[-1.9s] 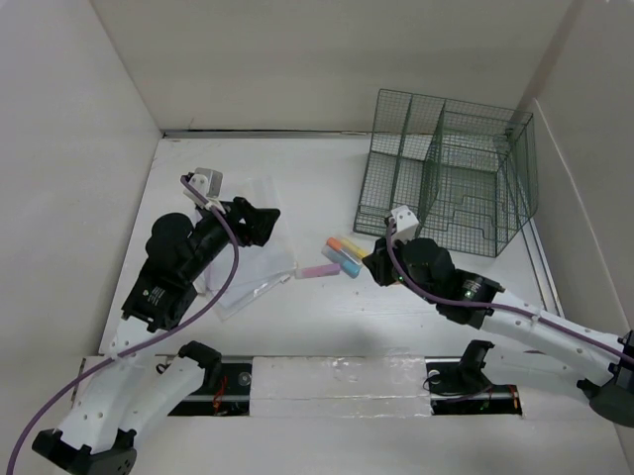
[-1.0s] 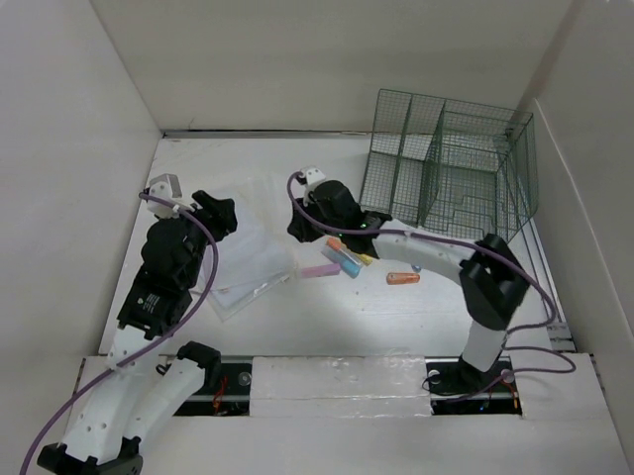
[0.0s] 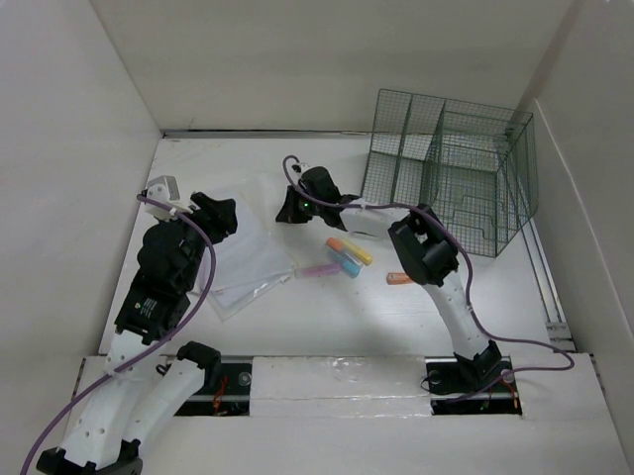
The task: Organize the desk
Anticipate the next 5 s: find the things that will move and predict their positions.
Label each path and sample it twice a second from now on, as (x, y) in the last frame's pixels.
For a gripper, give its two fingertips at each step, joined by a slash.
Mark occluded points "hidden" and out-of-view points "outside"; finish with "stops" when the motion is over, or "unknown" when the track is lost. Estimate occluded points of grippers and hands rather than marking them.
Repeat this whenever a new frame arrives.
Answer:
translucent pouch with purple zipper: (241, 236) (253, 240) (265, 243) (262, 242) (259, 242) (347, 169) (460, 79) (484, 109) (480, 135) (487, 143) (495, 149)
robot's right gripper: (277, 219)/(277, 219) (294, 225)/(294, 225) (294, 235)/(306, 235) (284, 233)/(294, 234) (287, 234)/(287, 234) (308, 160)/(308, 160) (474, 82)/(474, 82) (499, 117)/(499, 117) (512, 149)/(512, 149) (539, 145)/(539, 145) (522, 141)/(552, 159)

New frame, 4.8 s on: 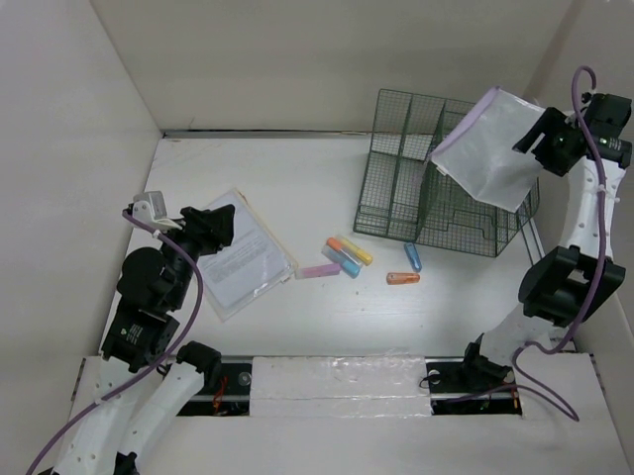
translucent pouch with purple zipper: (491, 148) (502, 150) (508, 151) (508, 151) (508, 151) (504, 149) (492, 145) (483, 153) (479, 154) stops
robot's right gripper: (517, 147)/(538, 161) (475, 142)/(484, 143) (414, 155)/(443, 153) (434, 147)/(456, 145) (431, 149)/(441, 147) (435, 153)/(440, 152) (436, 163)/(436, 163) (452, 186)/(452, 186) (446, 188)/(466, 188) (505, 182)/(505, 182) (534, 202)/(545, 216)

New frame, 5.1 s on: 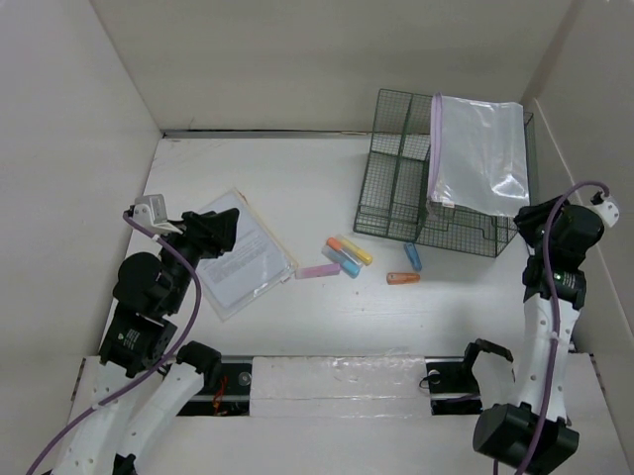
document pouch with yellow zipper: (234, 253) (234, 253) (234, 253) (234, 253) (229, 254) (235, 250) (242, 249) (248, 252) (255, 244) (258, 238) (252, 239)
robot's left gripper: (217, 210)/(237, 207) (217, 209)/(236, 206) (194, 211)/(211, 205) (198, 212)/(215, 205) (198, 212)/(215, 205) (212, 213)/(237, 203) (240, 213)/(260, 205) (230, 212)/(236, 206) (200, 249)/(203, 244) (222, 264)/(224, 260) (226, 260)/(228, 257)
robot's right gripper: (523, 206)/(530, 216) (406, 191)/(406, 191) (273, 234)/(284, 229) (271, 234)/(282, 232) (266, 242)/(266, 242) (271, 232)/(271, 232) (278, 247)/(278, 247) (276, 245)/(276, 245) (293, 224)/(293, 224) (290, 238)/(293, 237) (275, 234)/(291, 232)

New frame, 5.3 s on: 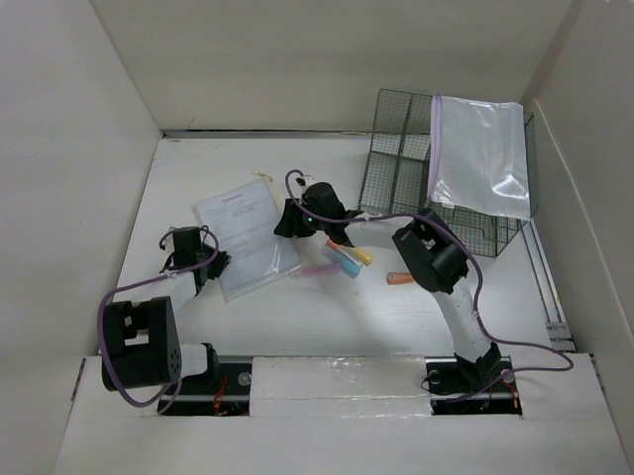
document pouch with yellow zipper: (247, 238) (236, 247) (242, 248) (248, 245) (250, 245) (251, 245) (259, 251) (267, 245) (262, 245) (266, 247) (273, 243)
robot's left gripper: (227, 260)/(229, 257) (227, 260)/(229, 257) (234, 207)/(248, 194) (253, 200)/(269, 191) (270, 198)/(285, 191) (292, 195)/(294, 195) (279, 199)/(281, 199) (274, 198)/(287, 196) (294, 197)/(313, 197) (280, 199)/(298, 201) (282, 201)/(300, 199)
robot's right gripper: (274, 232)/(284, 231) (266, 241)/(266, 241) (276, 236)/(276, 236) (277, 242)/(277, 242) (280, 243)/(280, 243) (281, 243)/(281, 243) (289, 244)/(289, 244) (296, 241)/(296, 241) (288, 241)/(288, 241) (295, 251)/(295, 251) (294, 237)/(294, 237)

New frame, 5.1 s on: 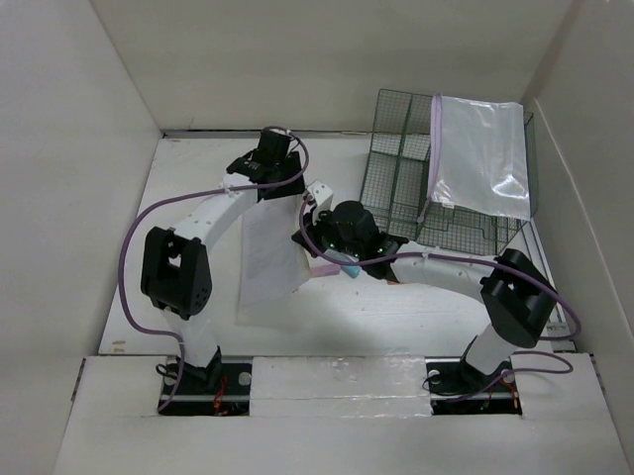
document pouch with yellow zipper: (274, 242) (274, 245) (275, 248) (268, 261) (261, 258) (257, 254) (313, 210) (387, 152) (460, 94) (472, 111) (489, 118)
robot's left gripper: (285, 194)/(303, 191) (293, 207)/(302, 206) (301, 210)/(303, 210) (286, 213)/(288, 213) (284, 212)/(286, 212) (286, 215)/(288, 214) (287, 212)/(288, 212) (197, 178)/(233, 161) (218, 198)/(252, 189) (231, 204)/(264, 200) (232, 208)/(265, 205)
robot's right gripper: (292, 236)/(292, 236) (296, 233)/(296, 233) (298, 232)/(298, 232) (297, 248)/(306, 241) (289, 254)/(304, 242) (273, 253)/(285, 243) (277, 248)/(277, 248) (285, 231)/(285, 231) (439, 108)/(439, 108) (482, 124)/(482, 124) (509, 114)/(509, 114)

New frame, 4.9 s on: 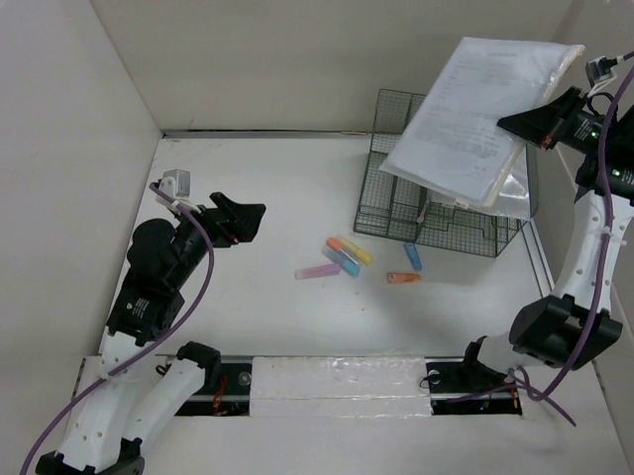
document pouch with yellow zipper: (479, 121) (510, 119) (521, 132) (514, 151) (506, 156) (495, 150) (486, 145) stops
robot's left gripper: (233, 207)/(265, 204) (236, 210)/(268, 209) (237, 210)/(269, 209) (243, 211)/(274, 210) (250, 211)/(280, 211) (253, 212)/(283, 212) (257, 213)/(286, 214) (262, 214)/(289, 216) (306, 220)/(333, 230) (381, 285)/(401, 304) (385, 258)/(405, 275)
robot's right gripper: (500, 120)/(500, 120) (525, 121)/(525, 121) (535, 135)/(535, 135) (536, 148)/(546, 161) (560, 151)/(563, 154) (541, 137)/(541, 137) (522, 127)/(537, 138) (506, 136)/(529, 151) (491, 159)/(491, 159) (422, 203)/(422, 203) (410, 211)/(415, 205)

